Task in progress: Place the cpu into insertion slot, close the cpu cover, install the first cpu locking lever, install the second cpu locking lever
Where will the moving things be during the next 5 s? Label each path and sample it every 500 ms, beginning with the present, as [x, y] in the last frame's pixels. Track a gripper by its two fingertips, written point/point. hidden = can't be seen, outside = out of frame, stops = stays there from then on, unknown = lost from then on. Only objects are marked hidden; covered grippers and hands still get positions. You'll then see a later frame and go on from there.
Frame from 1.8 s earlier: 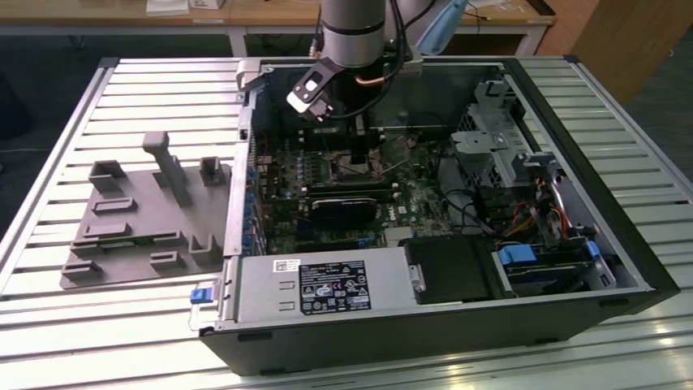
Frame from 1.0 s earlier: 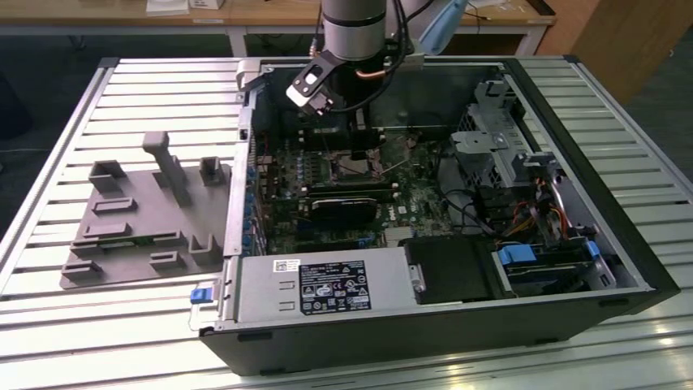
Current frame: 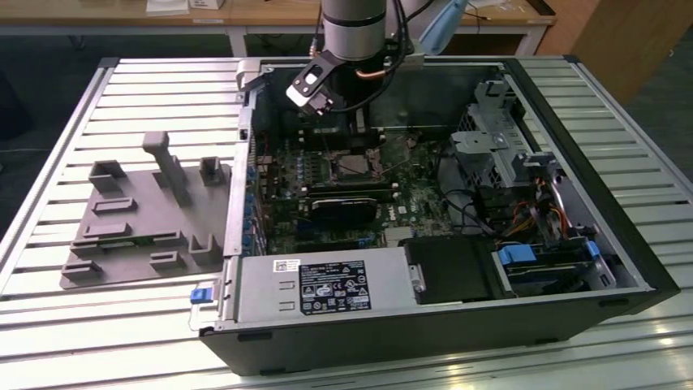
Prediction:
gripper: [358, 160]/[356, 151] [357, 156]/[357, 154] [357, 155]/[357, 155] [357, 154]/[357, 154] [358, 151]/[358, 151] [358, 149]/[358, 149] [358, 149]/[358, 149] [358, 149]/[358, 149] [360, 149]/[360, 148] [363, 148]/[363, 148] [368, 148]/[368, 148]

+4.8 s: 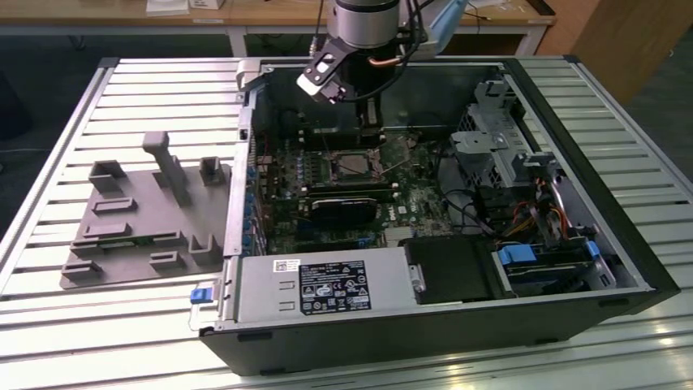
gripper: [366, 148]/[366, 148] [369, 148]/[369, 148] [370, 147]/[370, 147] [370, 145]/[370, 145] [370, 145]/[370, 145] [372, 145]/[372, 145] [377, 144]/[377, 144] [382, 144]/[382, 144] [389, 143]/[389, 143] [395, 143]/[395, 143] [402, 142]/[402, 142]

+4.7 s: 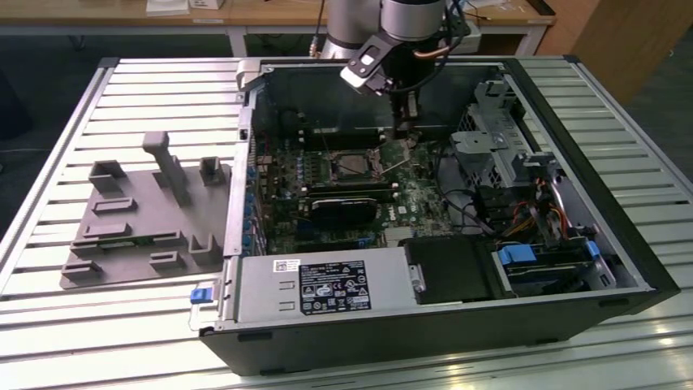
gripper: [398, 143]/[398, 143] [404, 142]/[404, 142] [411, 143]/[411, 143] [414, 145]/[414, 145] [416, 146]/[416, 146] [416, 148]/[416, 148] [416, 151]/[416, 151] [416, 152]/[416, 152] [415, 152]/[415, 152] [410, 153]/[410, 152] [406, 153]/[405, 153]

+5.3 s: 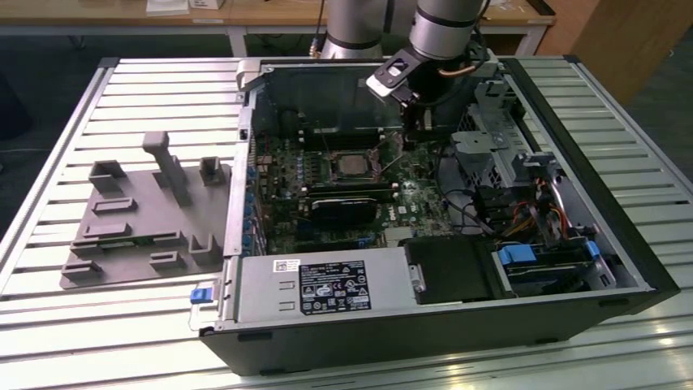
metal cpu locking lever: [392, 161] [390, 160] [389, 159] [386, 158] [383, 156] [380, 155] [377, 155] [375, 156] [373, 156] stops
gripper: [404, 153]/[404, 153] [403, 153]/[403, 153] [399, 153]/[399, 153] [394, 154]/[394, 154] [389, 154]/[389, 154] [384, 154]/[384, 154] [379, 154]/[379, 154] [378, 155]/[378, 154] [376, 154]/[376, 154] [373, 155]/[373, 155] [370, 157]/[370, 157]

